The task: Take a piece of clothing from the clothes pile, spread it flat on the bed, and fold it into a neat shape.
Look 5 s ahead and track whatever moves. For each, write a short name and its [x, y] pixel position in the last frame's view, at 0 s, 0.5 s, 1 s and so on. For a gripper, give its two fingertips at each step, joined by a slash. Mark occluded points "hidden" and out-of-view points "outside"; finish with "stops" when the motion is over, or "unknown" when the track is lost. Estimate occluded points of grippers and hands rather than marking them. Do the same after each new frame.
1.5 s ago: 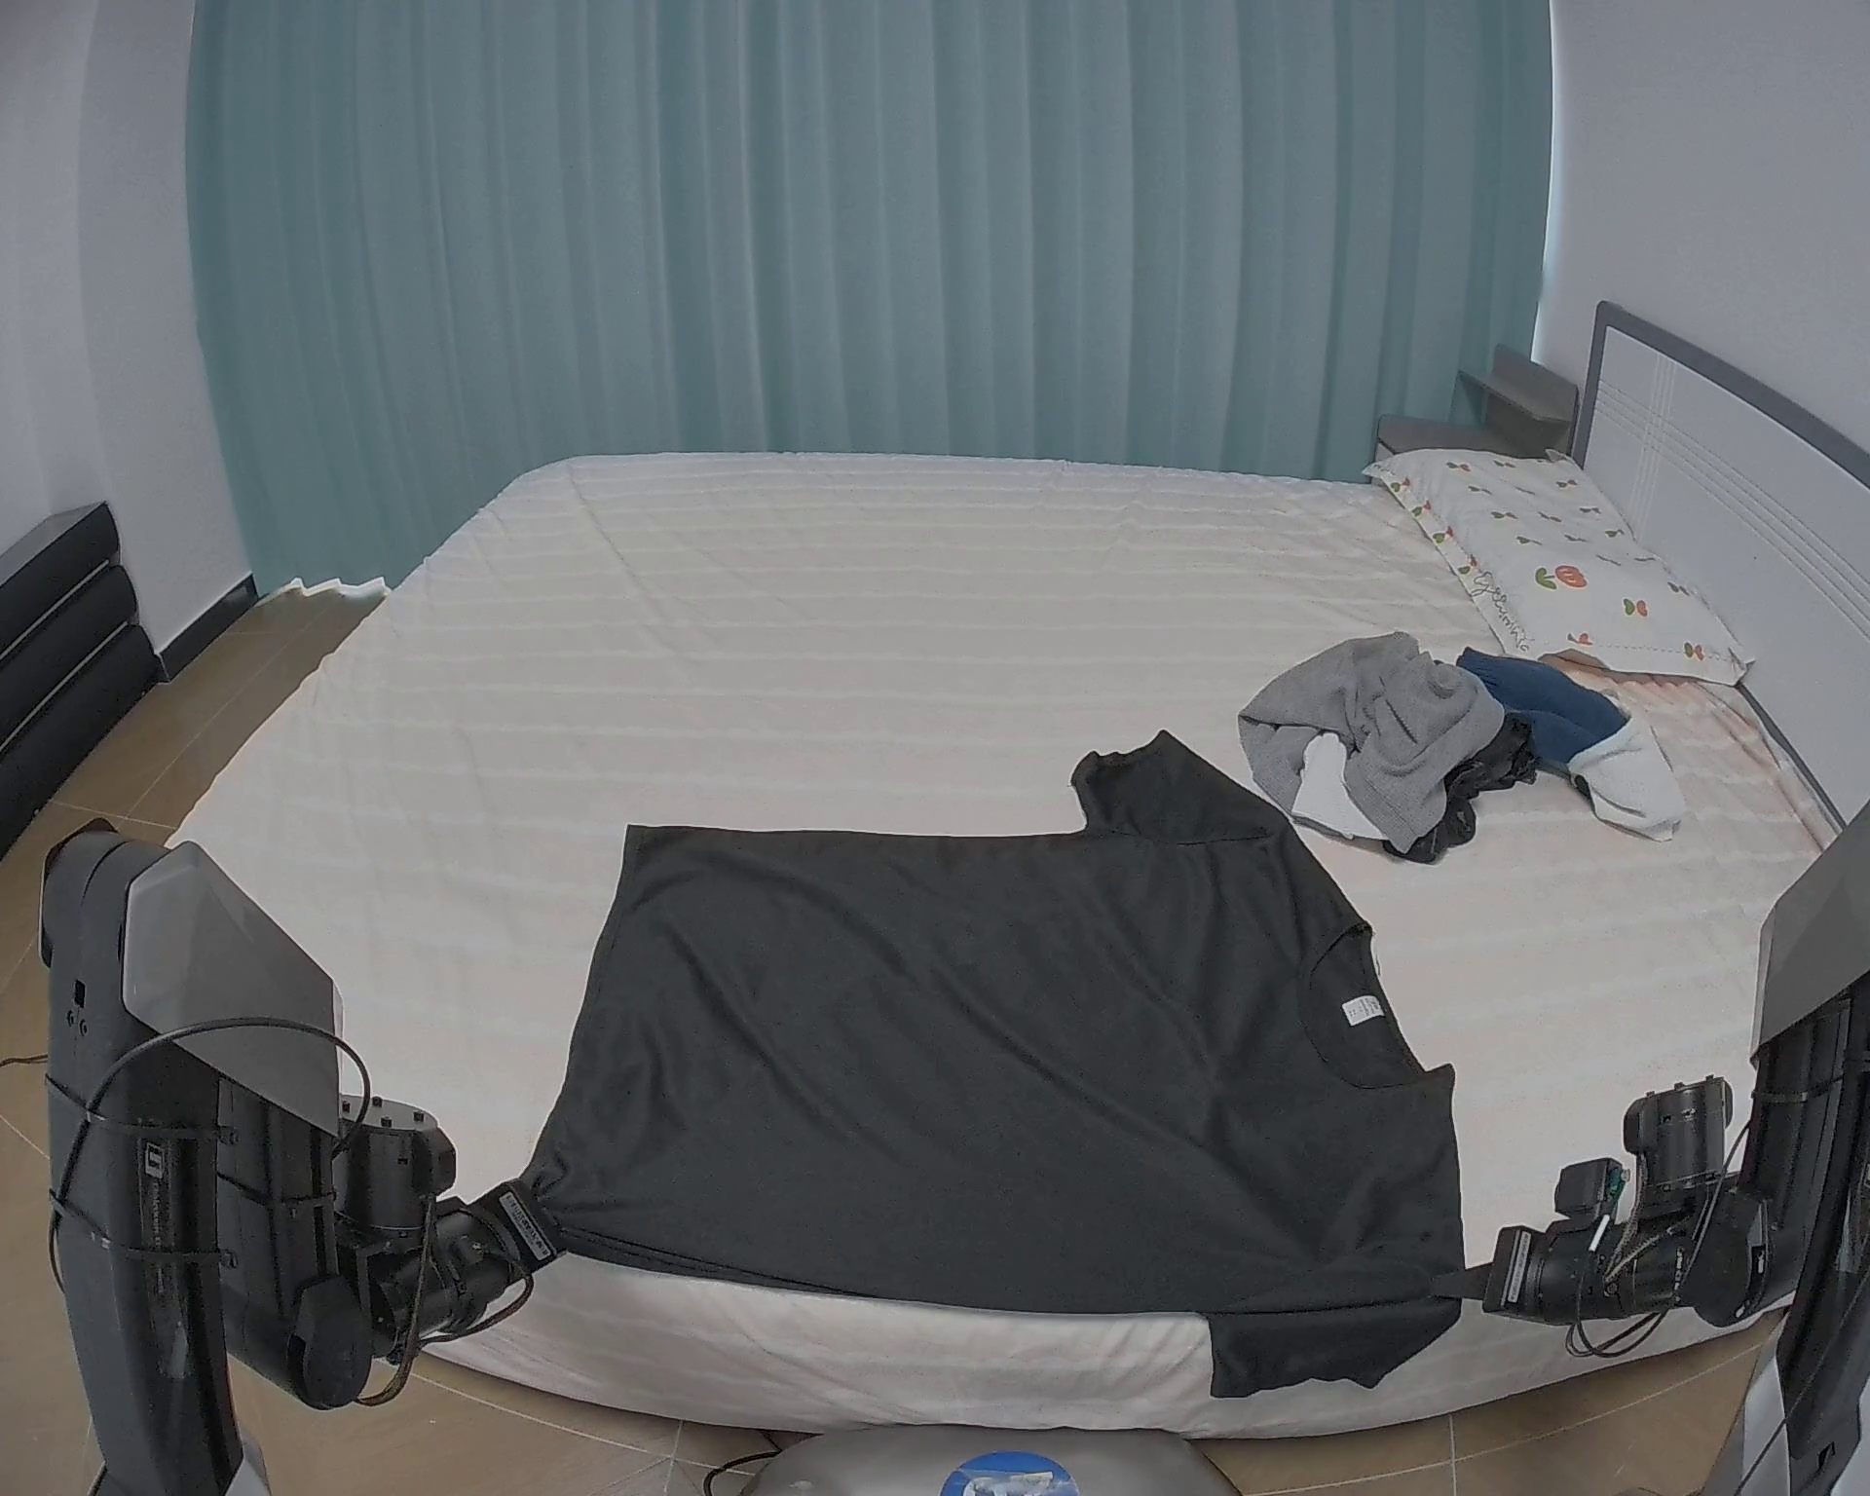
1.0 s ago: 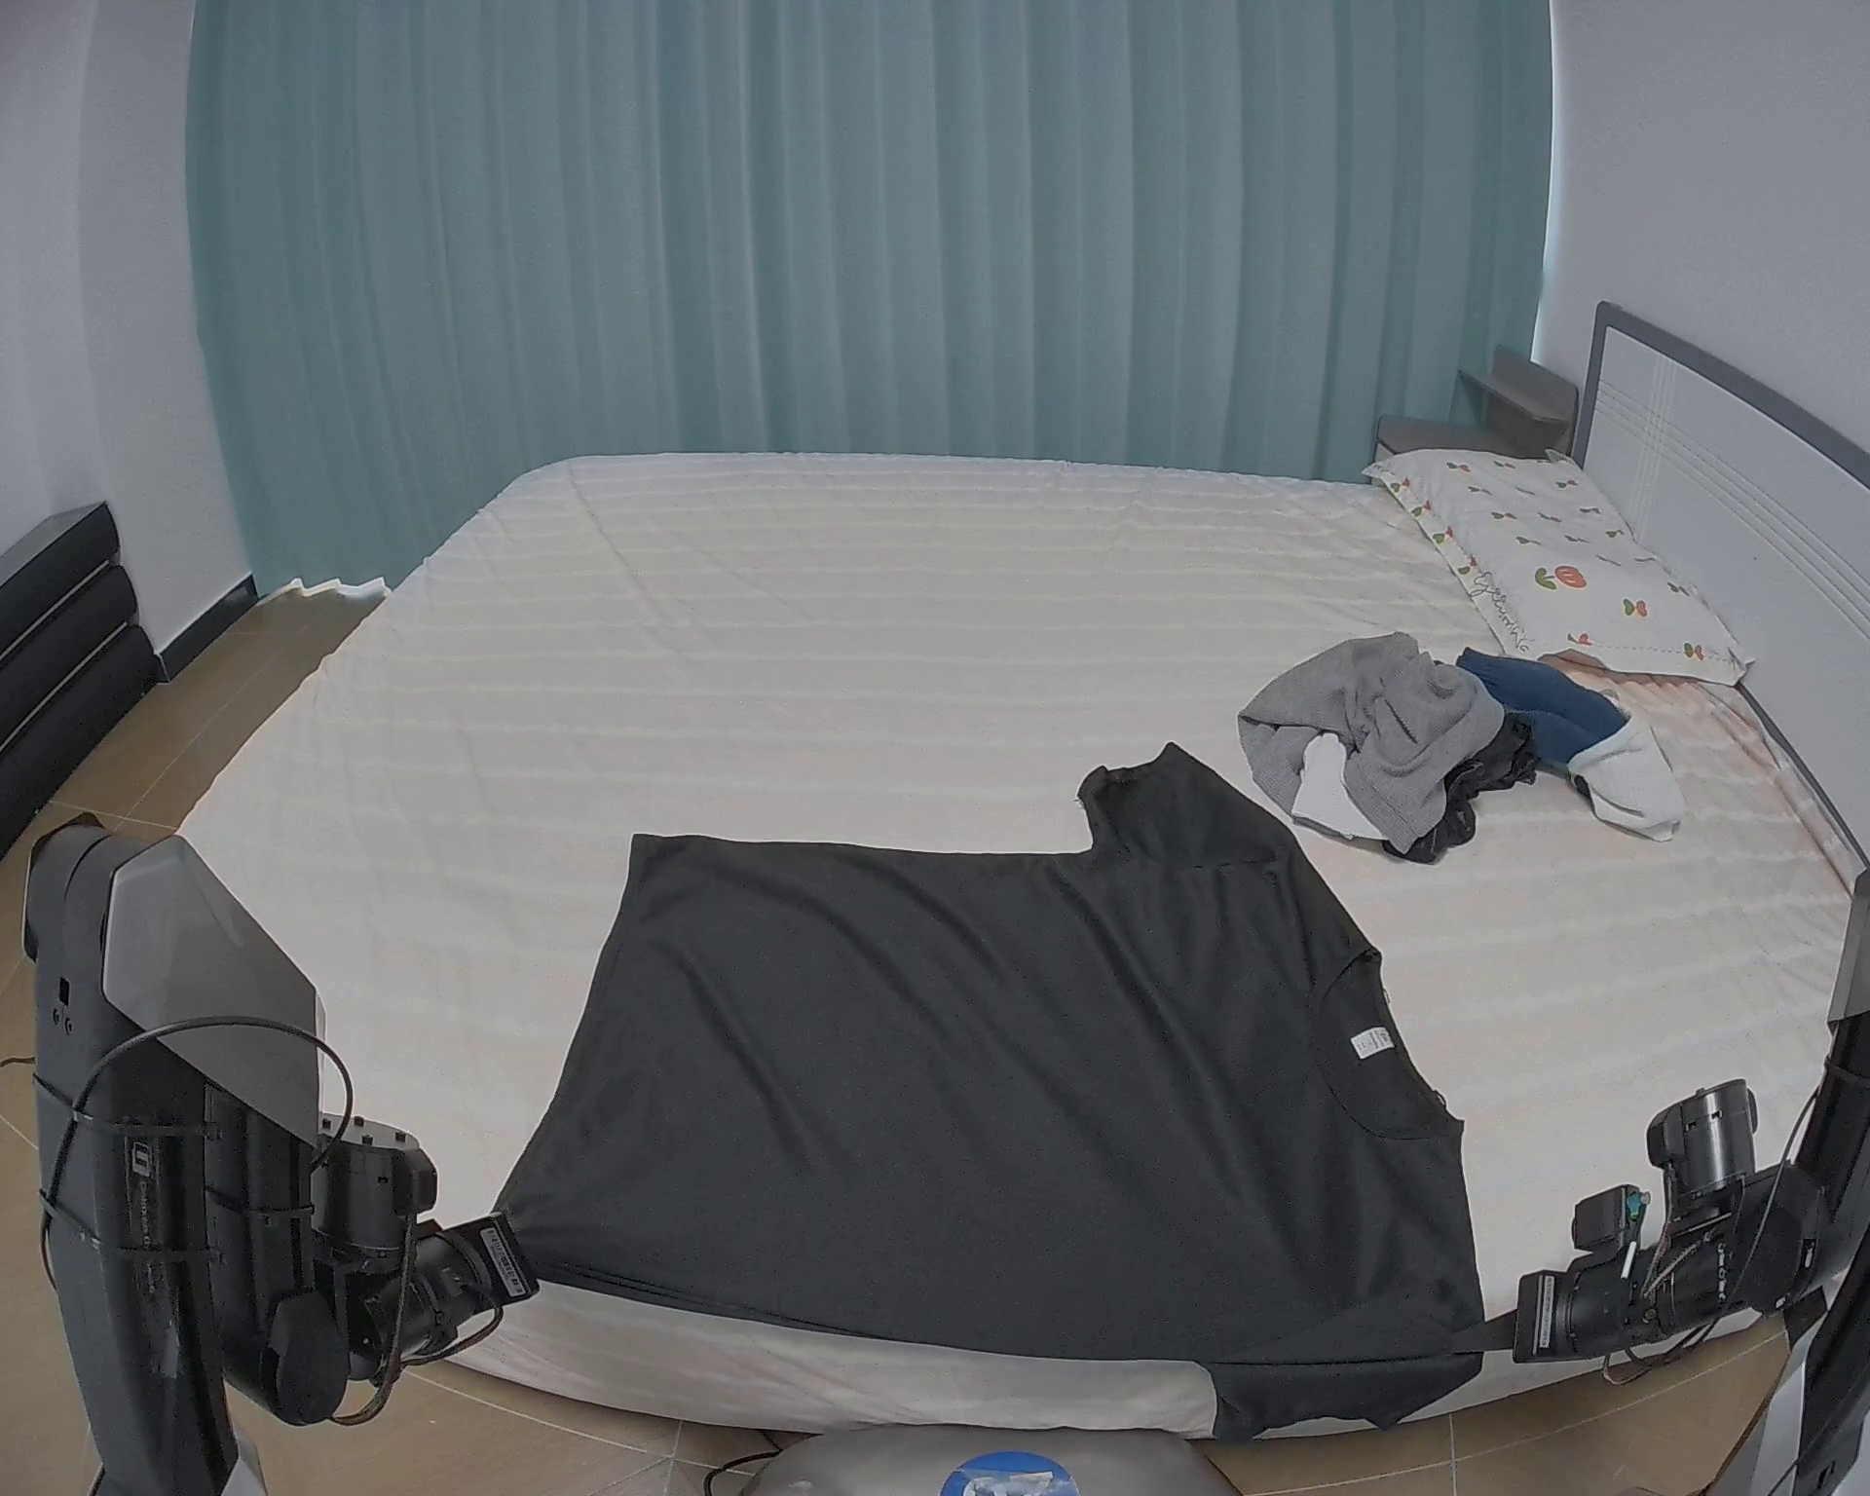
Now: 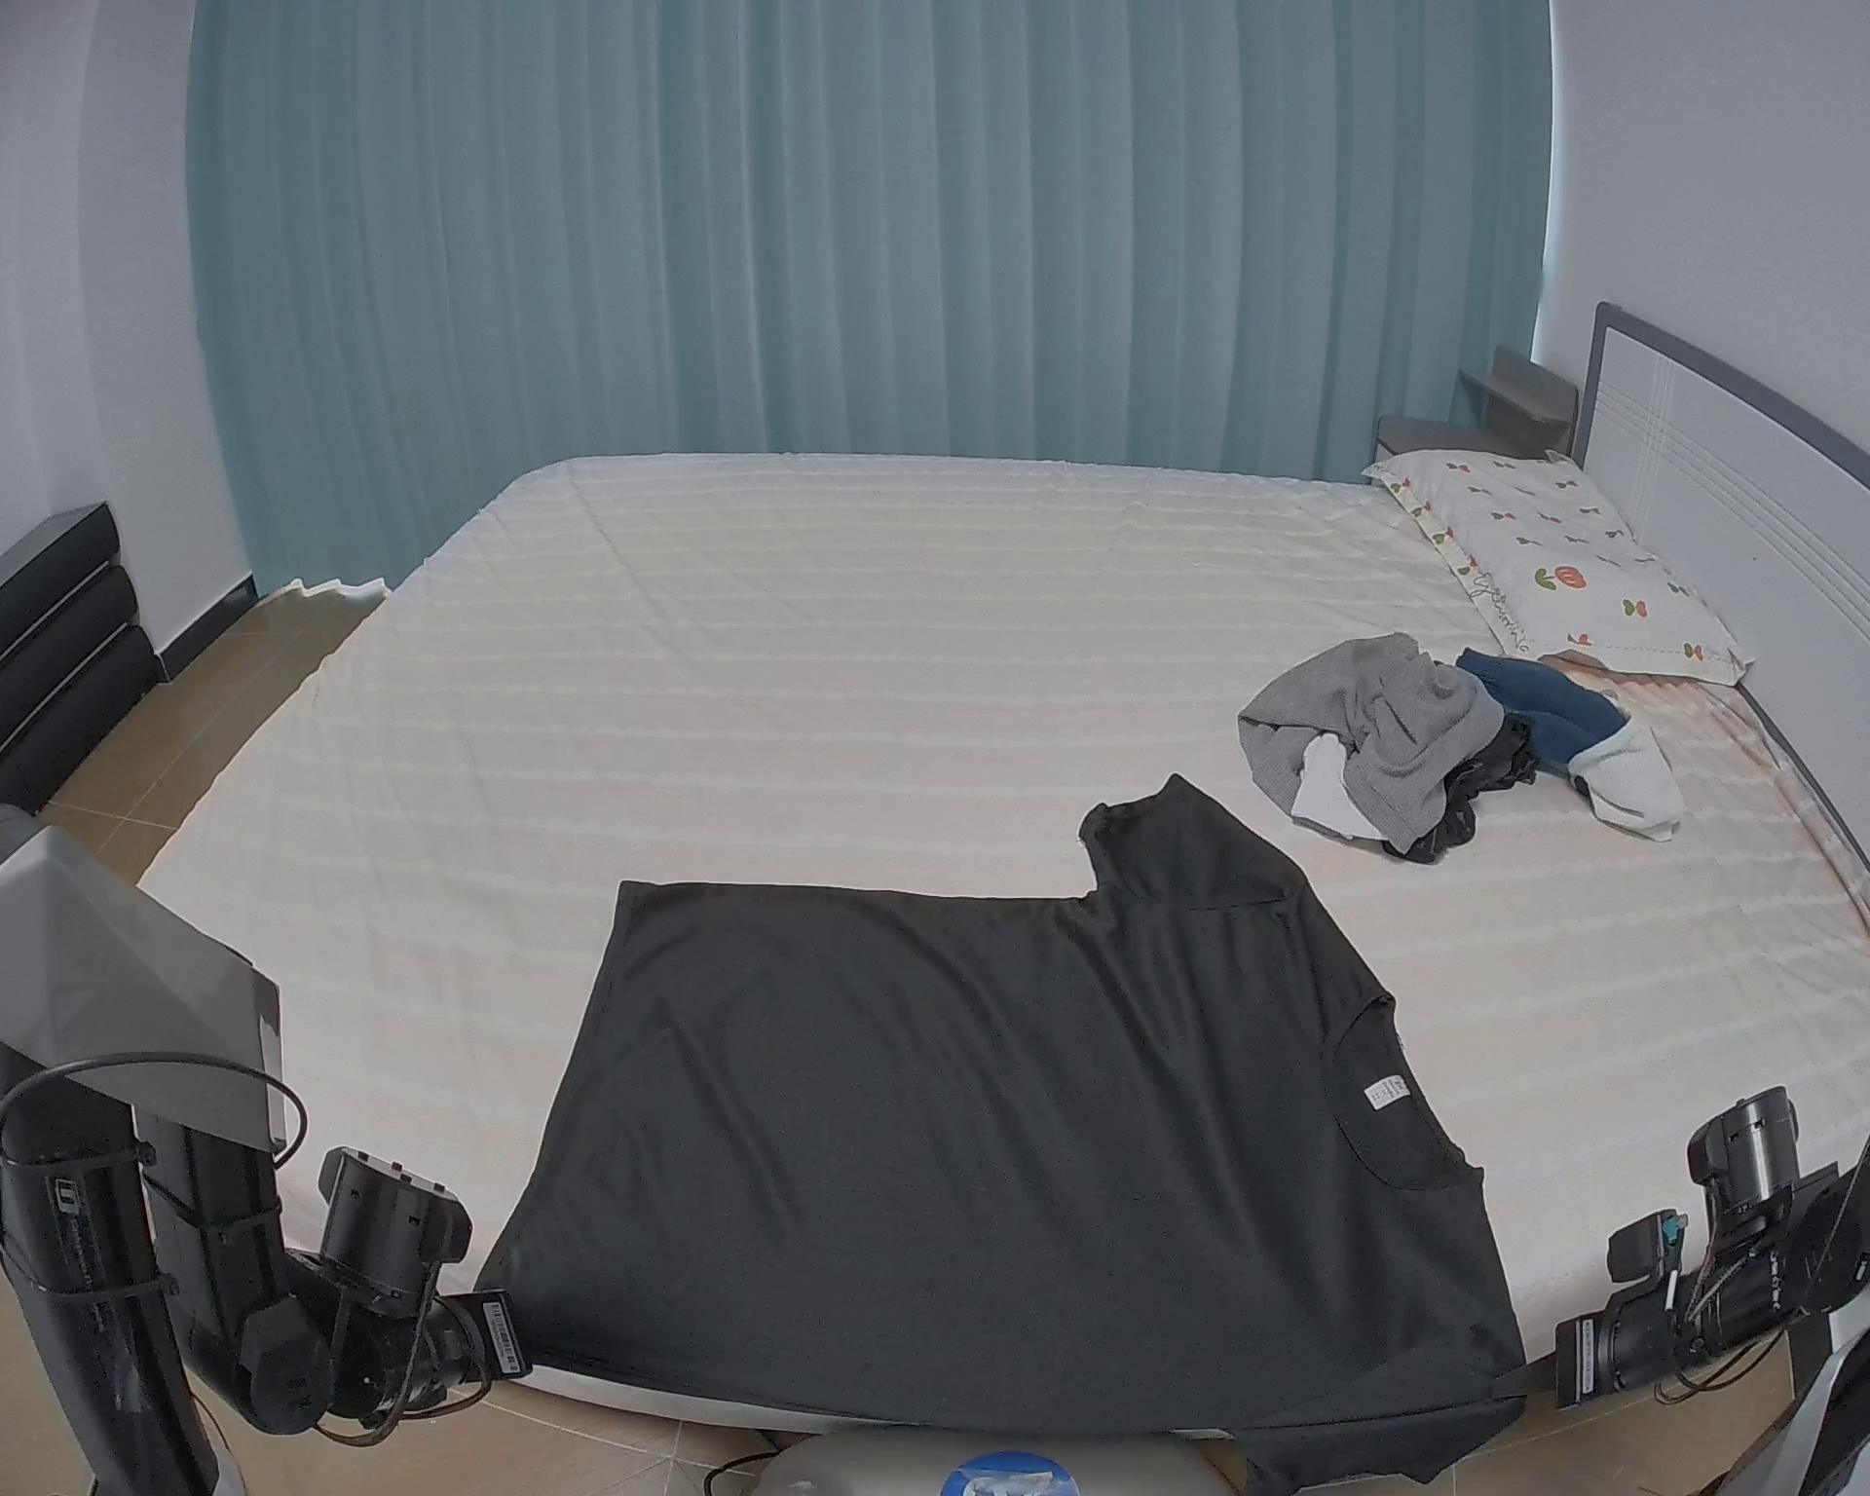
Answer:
black T-shirt: [1034, 1151] [1029, 1120] [1025, 1088] stops
robot's left gripper: [471, 1331]/[479, 1331] [486, 1247]/[493, 1245] [508, 1154]/[515, 1150] [512, 1123]/[518, 1118] [490, 1150]/[495, 1146] [534, 1098]/[540, 1093] [564, 1090]/[569, 1085] [540, 1114]/[607, 1045] [484, 1075]/[552, 981] [572, 1126]/[651, 1037] [575, 1113]/[651, 1025]
robot's right gripper: [1504, 1375]/[1509, 1374] [1513, 1314]/[1518, 1313] [1496, 1153]/[1500, 1154] [1485, 1113]/[1489, 1114] [1502, 1159]/[1506, 1160] [1459, 1091]/[1463, 1092] [1411, 1065]/[1415, 1066] [1360, 1051]/[1423, 1082] [1394, 958]/[1446, 1049] [1401, 936]/[1428, 1047] [1377, 980]/[1408, 1088]

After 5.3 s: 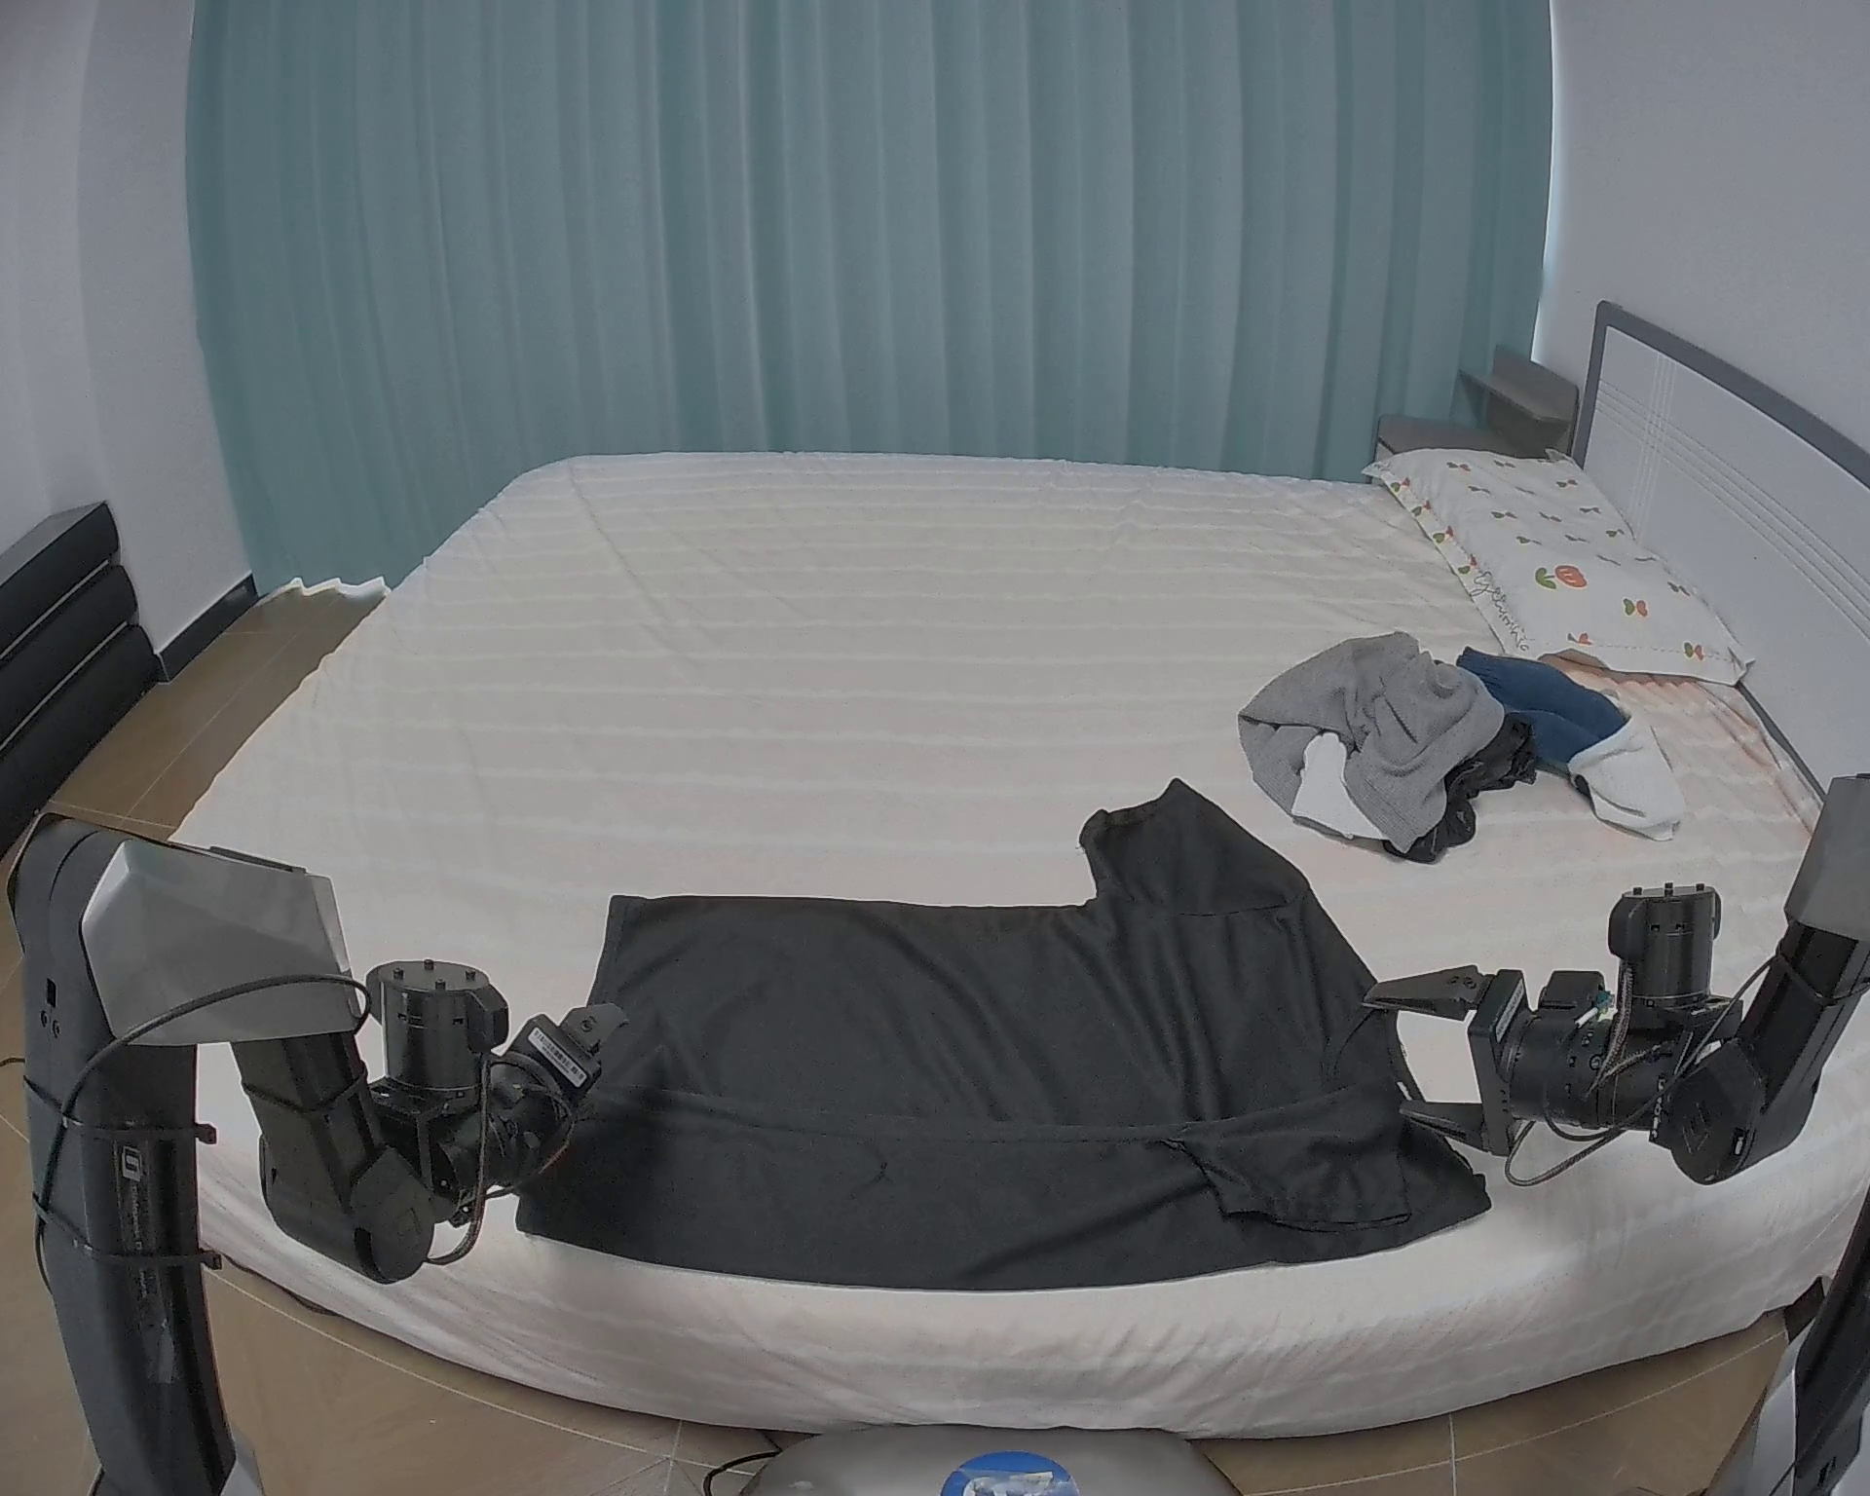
black T-shirt: [1017, 1075] [1017, 1075] [1017, 1075] [1017, 1075] [1017, 1075] [1017, 1075] [1015, 1058] [1012, 1035] stops
robot's left gripper: [541, 1102]/[610, 1012] [507, 1086]/[569, 991] [503, 1093]/[565, 999] stops
robot's right gripper: [1376, 986]/[1408, 1093] [1379, 1006]/[1437, 1086] [1345, 1031]/[1413, 1092] [1336, 1046]/[1402, 1105] [1382, 1068]/[1385, 1072] [1362, 1023]/[1420, 1083] [1327, 1049]/[1385, 1138] [1301, 1056]/[1358, 1151] [1287, 1077]/[1350, 1168] [1281, 1090]/[1337, 1162] [1333, 1123]/[1337, 1127]

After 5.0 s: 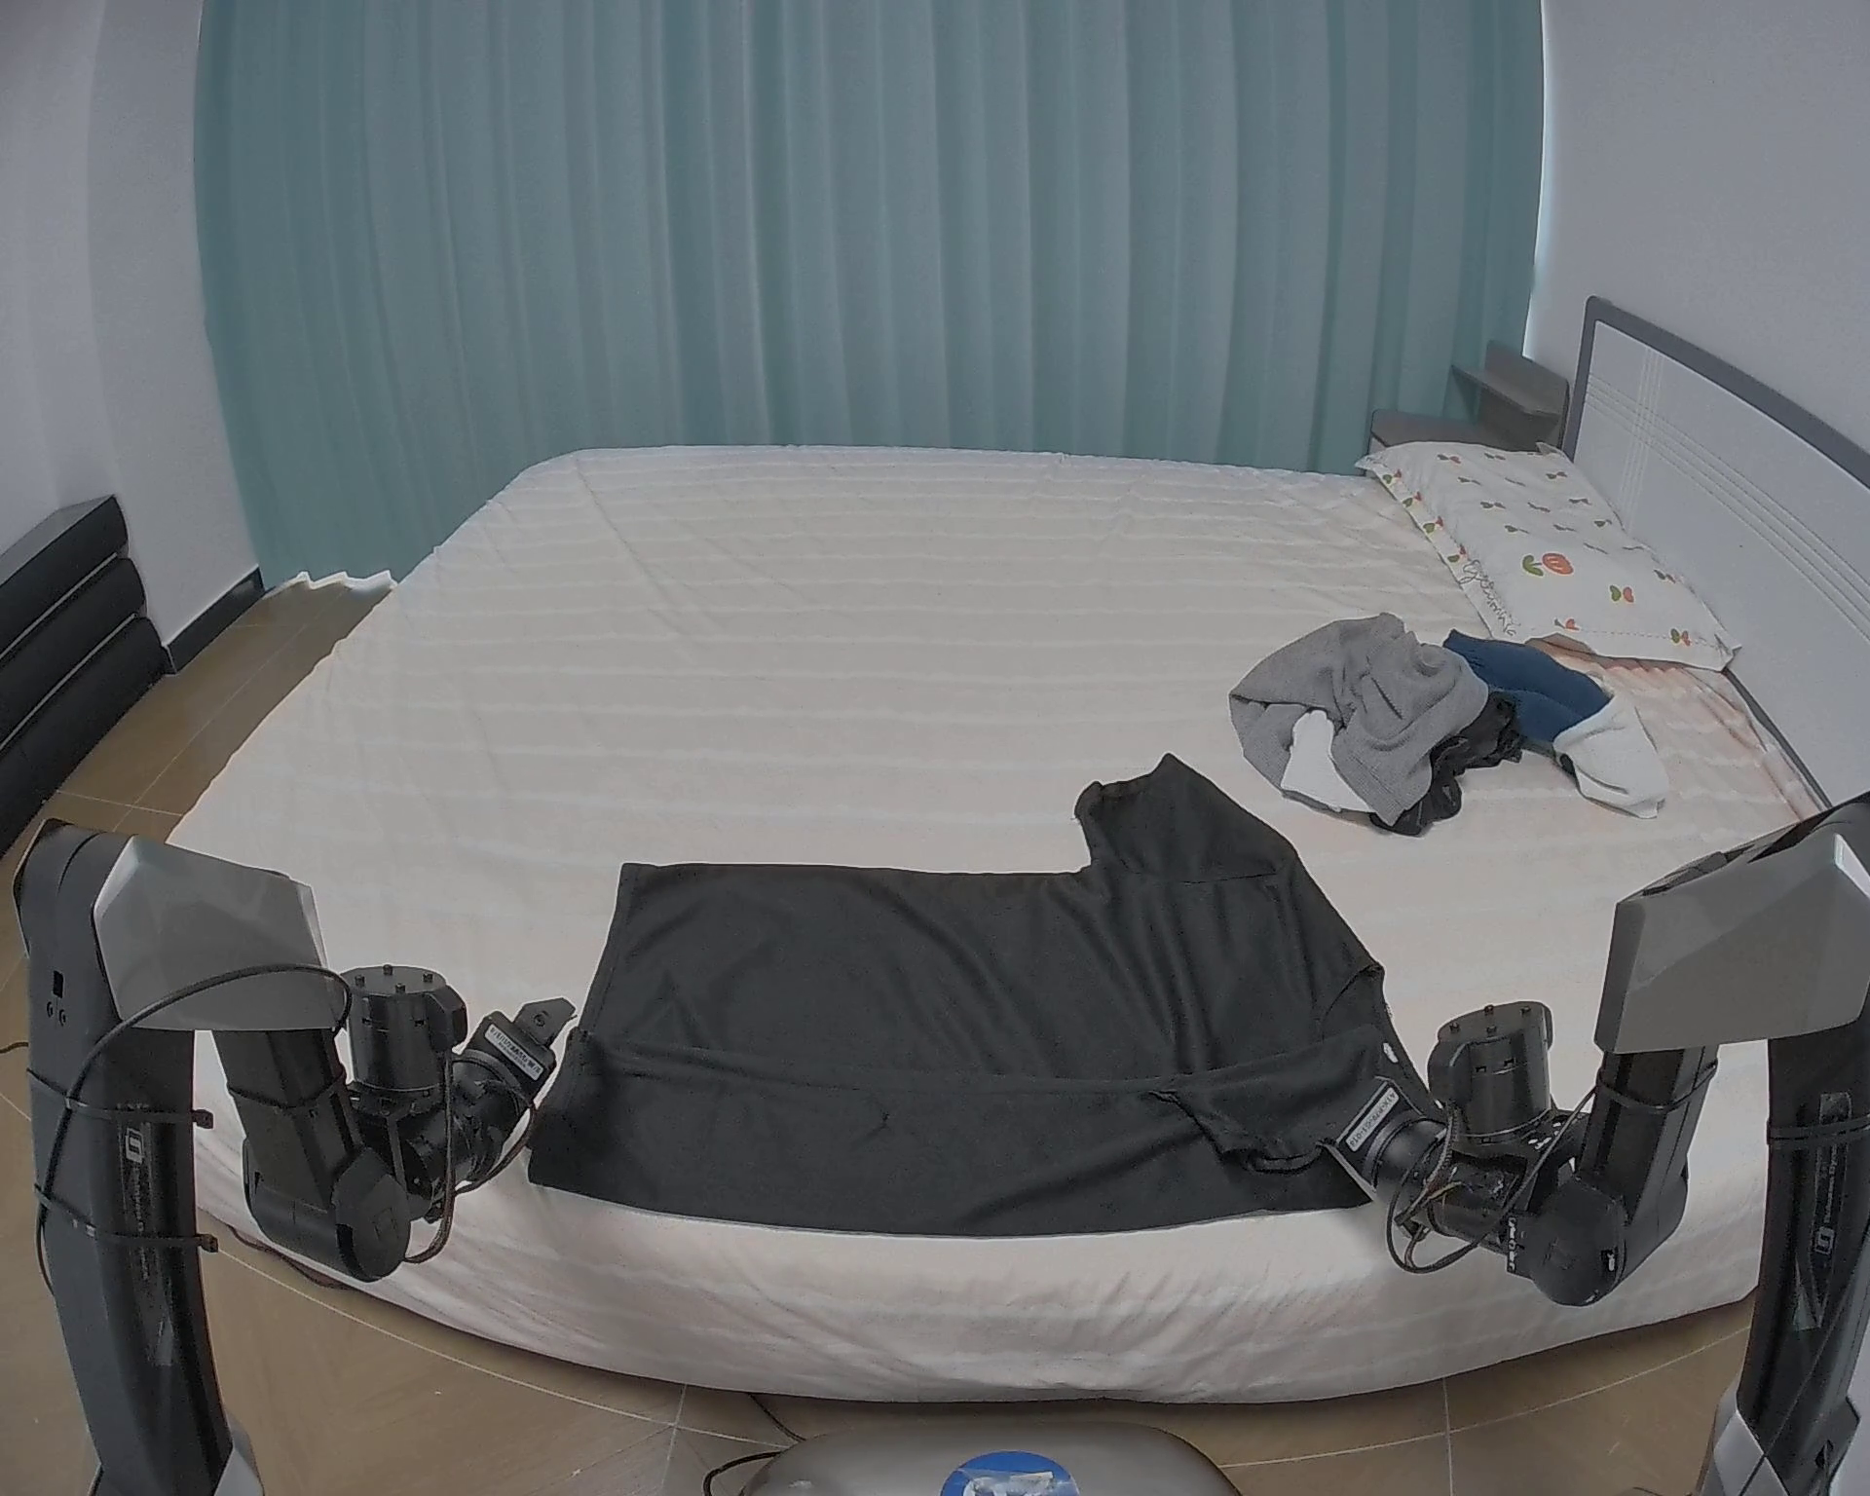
black T-shirt: [1011, 1031] [1011, 1031] [1011, 1031] [1011, 1031] [1033, 1052] [1049, 1087] [1020, 1099] [979, 1113] stops
robot's left gripper: [505, 1099]/[567, 1008] [505, 1099]/[567, 1008] [498, 1097]/[560, 1005] [496, 1082]/[557, 989] [498, 1082]/[561, 991] [521, 1083]/[588, 993] [532, 1085]/[601, 996] [490, 1028]/[559, 939] [501, 943]/[577, 868] [525, 930]/[610, 875] [558, 951]/[643, 898]
robot's right gripper: [1333, 1123]/[1337, 1127] [1350, 1134]/[1355, 1139] [1337, 1043]/[1405, 1124] [1365, 986]/[1412, 1083] [1361, 993]/[1409, 1090] [1359, 996]/[1407, 1092] [1356, 1002]/[1405, 1097] [1359, 1008]/[1407, 1103] [1353, 1030]/[1402, 1123] [1343, 1051]/[1395, 1142] [1335, 1061]/[1389, 1150]

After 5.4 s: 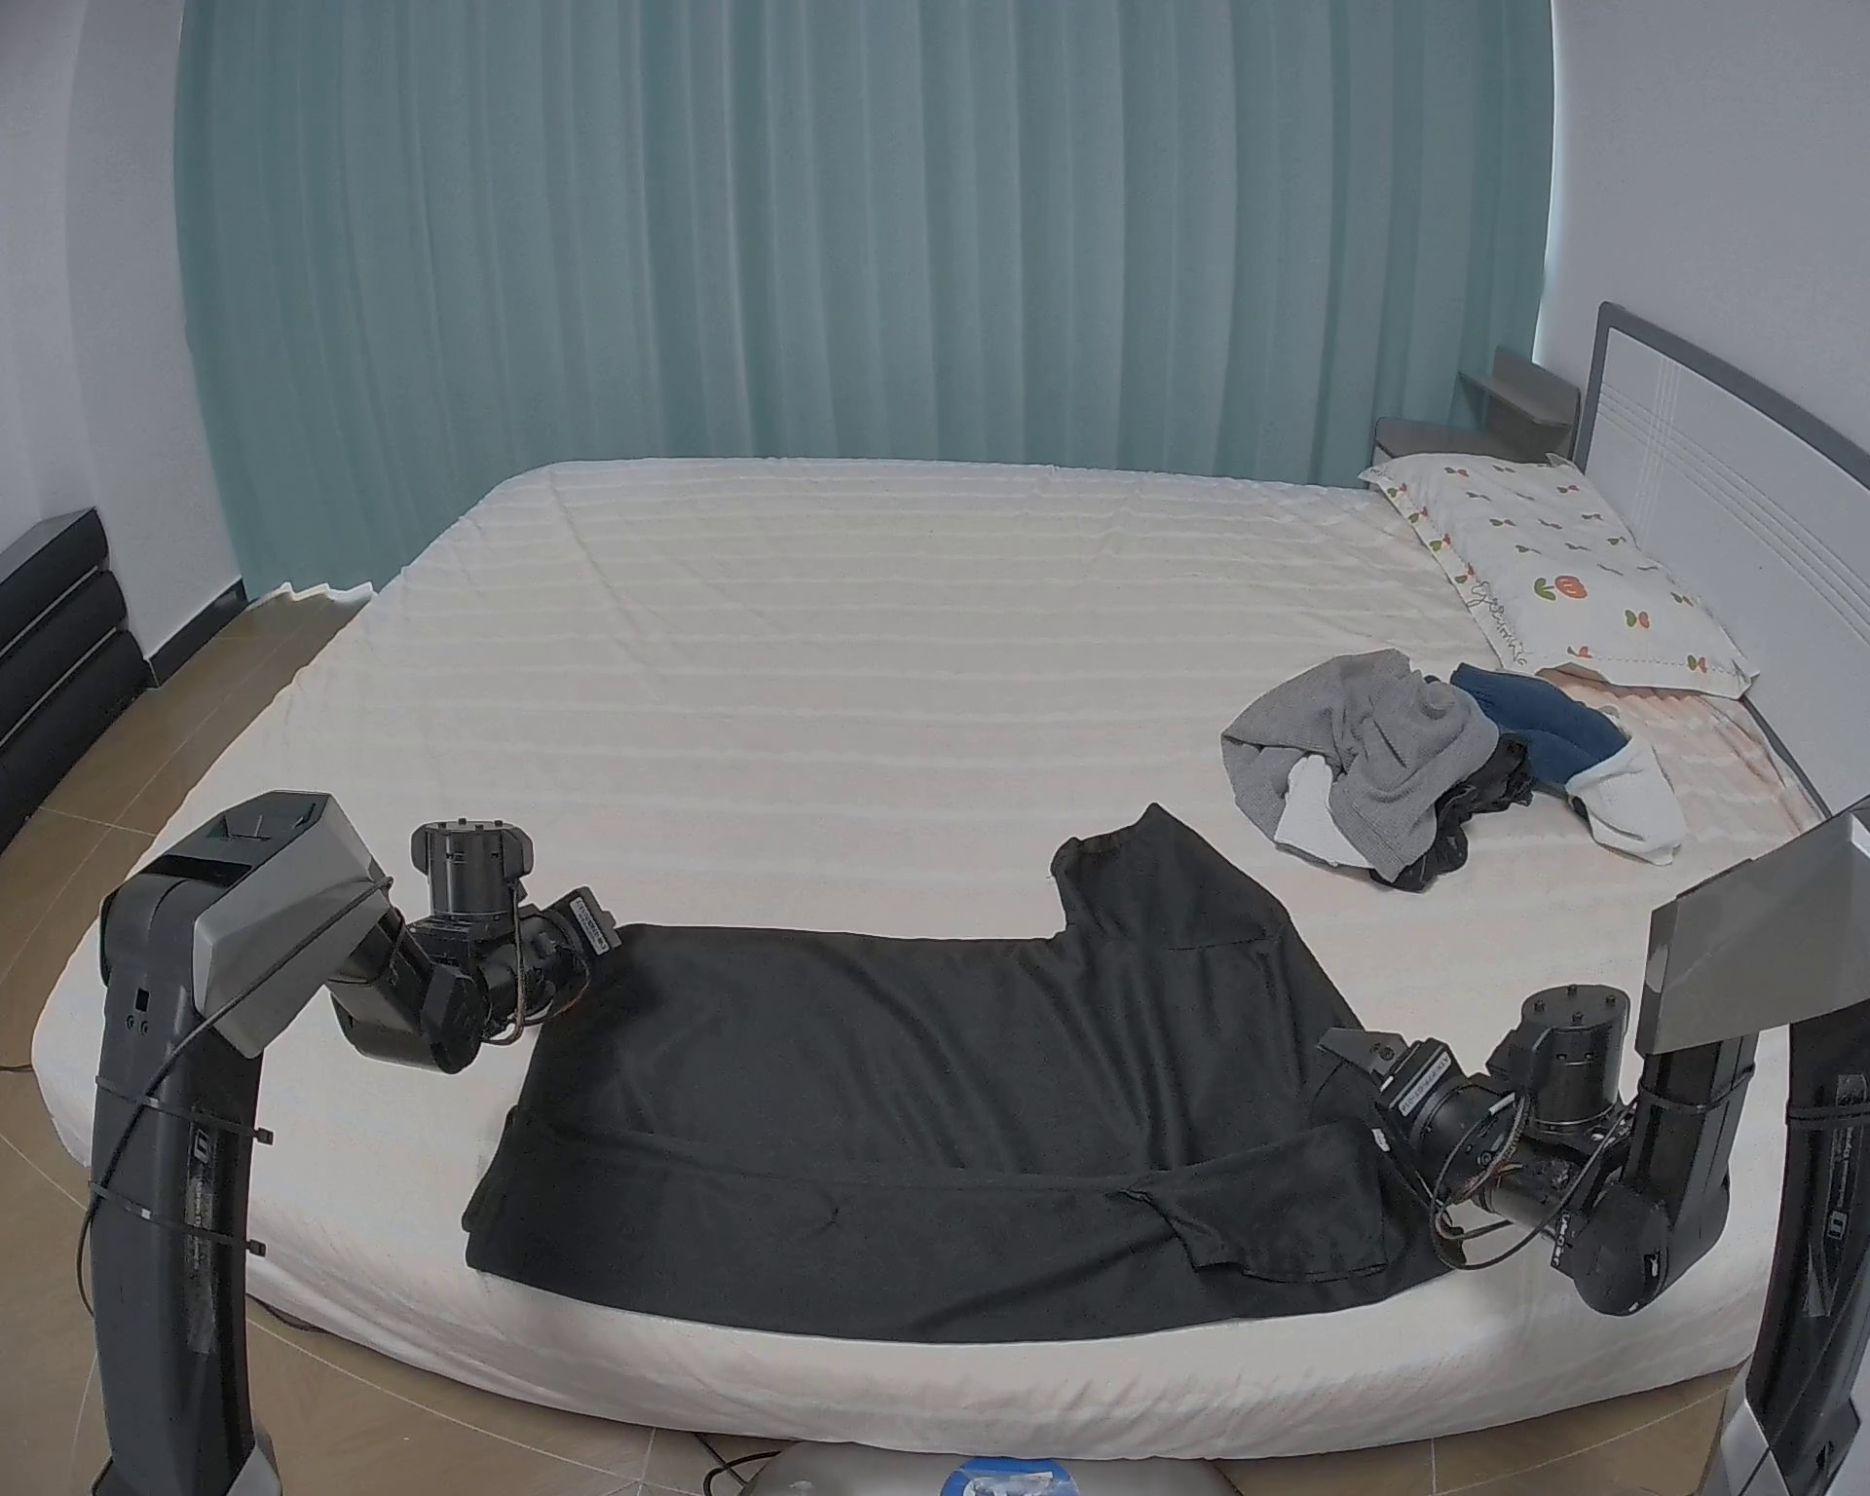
robot's left gripper: [585, 932]/[600, 923] [580, 925]/[585, 921] [576, 935]/[581, 931] [573, 939]/[578, 934] [570, 934]/[575, 930] [558, 925]/[562, 921] [539, 913]/[544, 909] [533, 918]/[537, 914] [532, 913]/[537, 909] [515, 929]/[521, 925] [495, 1025]/[501, 1023]
robot's right gripper: [1333, 1021]/[1390, 1107] [1294, 928]/[1370, 994] [1237, 826]/[1317, 886] [1222, 848]/[1300, 902] [1266, 875]/[1270, 878] [1298, 834]/[1302, 837] [1316, 836]/[1320, 839] [1316, 860]/[1319, 863] [1320, 885]/[1323, 888] [1337, 916]/[1341, 919] [1365, 1036]/[1369, 1038]

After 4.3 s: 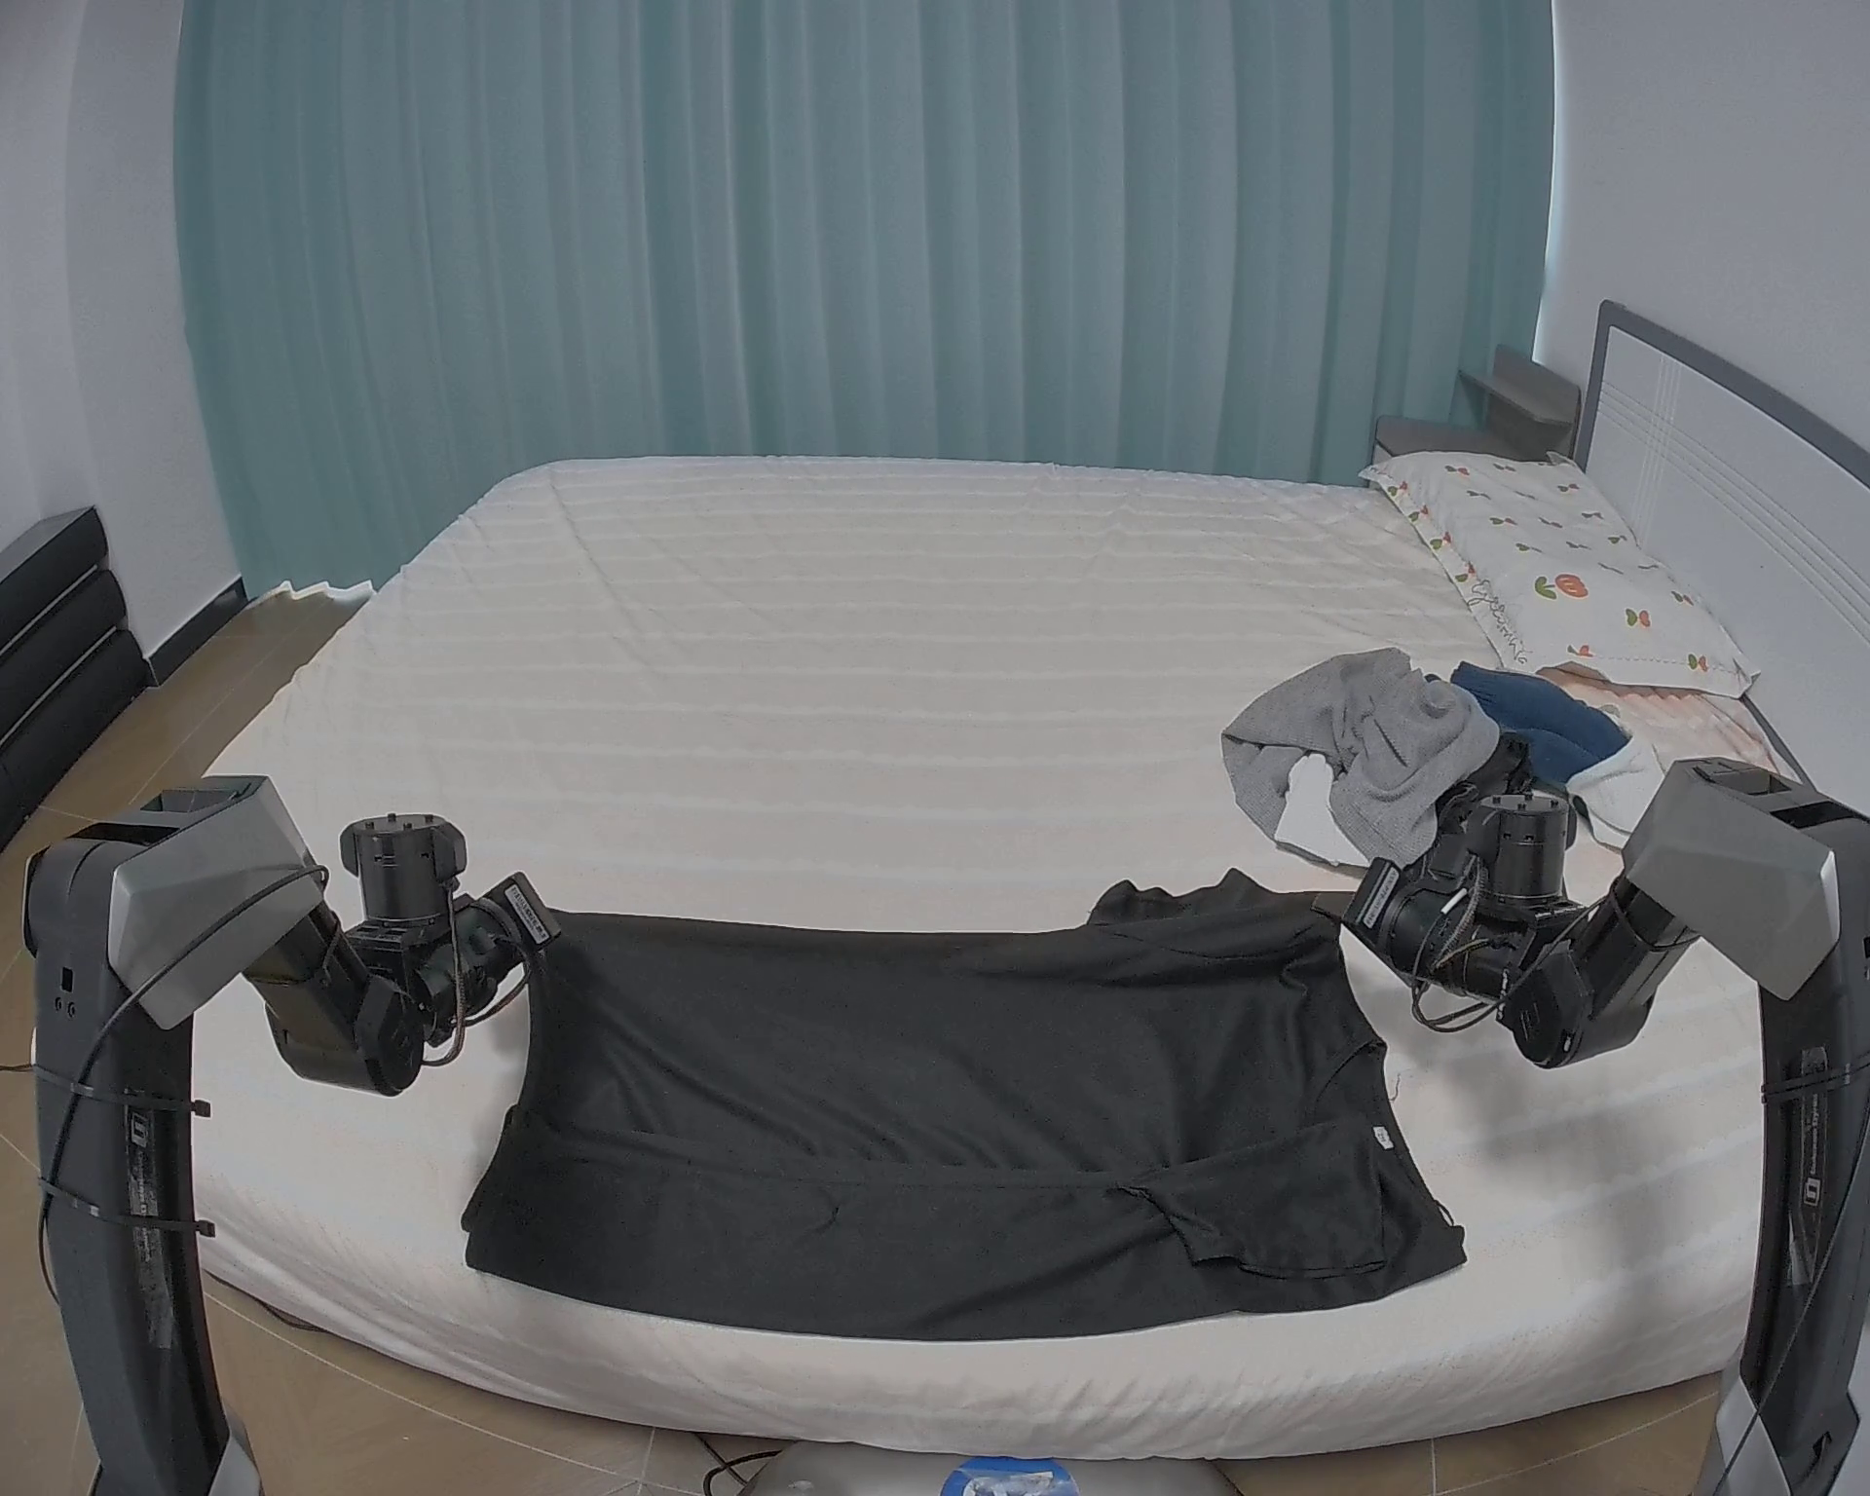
black T-shirt: [973, 1119] [972, 1142] [970, 1164] stops
robot's left gripper: [523, 913]/[528, 910] [503, 992]/[509, 990] [492, 1068]/[498, 1067] [459, 1112]/[550, 1092] [433, 1025]/[524, 974] [491, 1021]/[571, 948] [524, 1024]/[602, 948] [563, 1006]/[574, 995] [558, 1019]/[563, 1015] stops
robot's right gripper: [1331, 891]/[1335, 894] [1353, 993]/[1357, 996] [1371, 1075]/[1375, 1077] [1346, 1057]/[1405, 1089] [1369, 970]/[1425, 1035] [1356, 936]/[1405, 1017] [1351, 946]/[1402, 1027] [1340, 954]/[1395, 1034] [1333, 954]/[1390, 1033] [1340, 964]/[1399, 1043] [1317, 979]/[1379, 1054]

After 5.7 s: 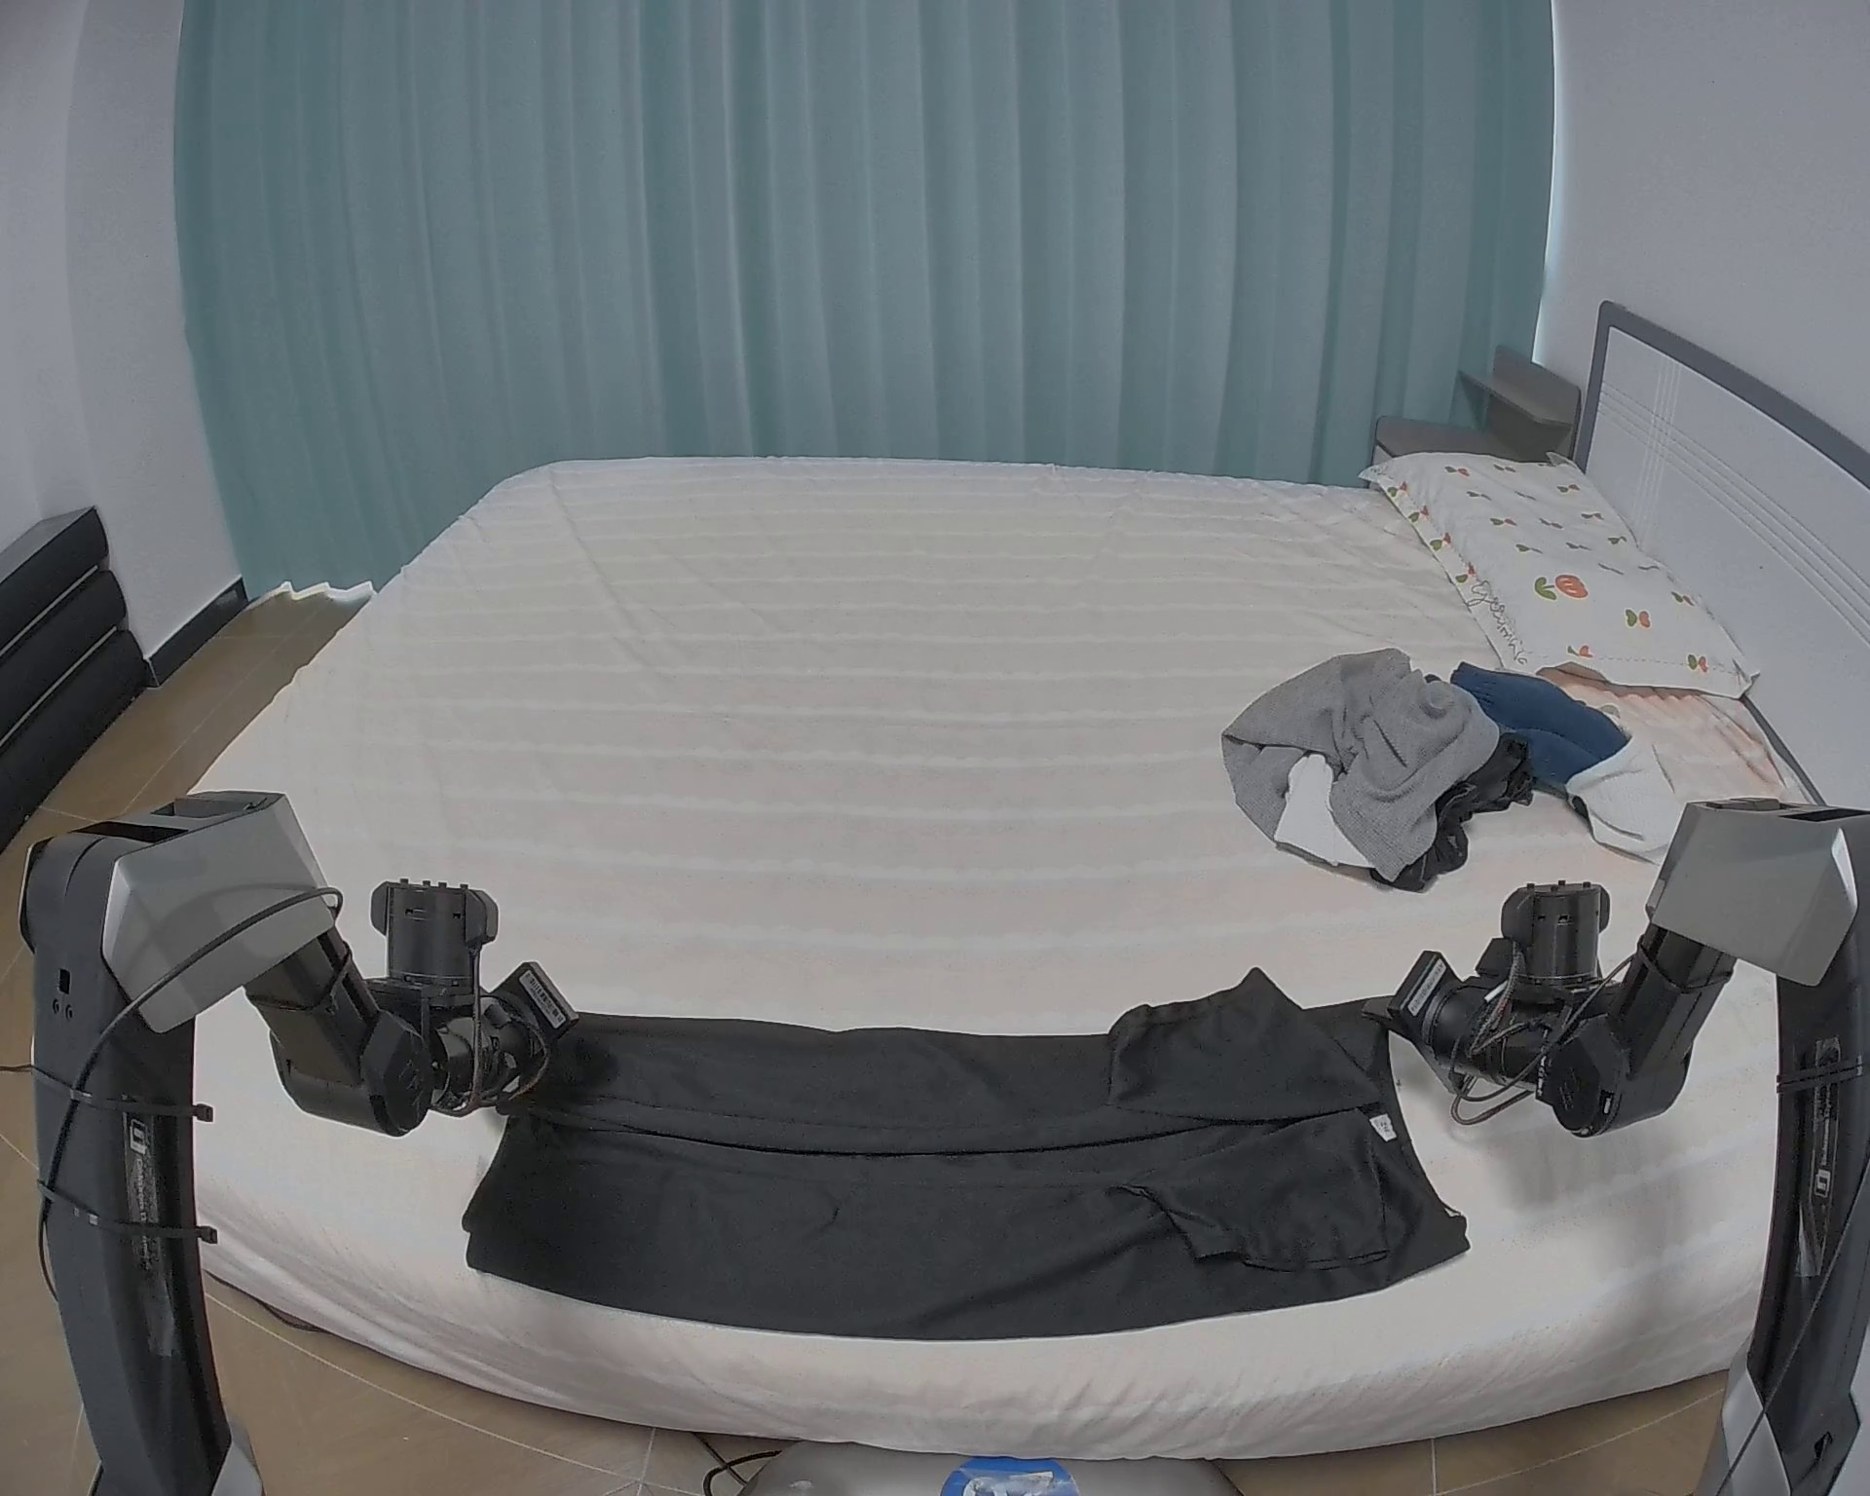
robot's left gripper: [547, 1024]/[552, 1020] [513, 1054]/[588, 985] [504, 1045]/[575, 962] [504, 1045]/[575, 962] [504, 1045]/[576, 963] [505, 1046]/[576, 963] [505, 1047]/[576, 965] [500, 1049]/[570, 967] [483, 1071]/[562, 995] [459, 1122]/[558, 1060] [484, 1123]/[581, 1061]
robot's right gripper: [1379, 994]/[1382, 998] [1359, 943]/[1411, 1013] [1307, 964]/[1375, 1021] [1269, 990]/[1338, 1040] [1319, 1025]/[1323, 1027] [1347, 1058]/[1351, 1060] [1357, 1096]/[1362, 1099] [1338, 1034]/[1393, 1097] [1334, 1004]/[1391, 1071] stops

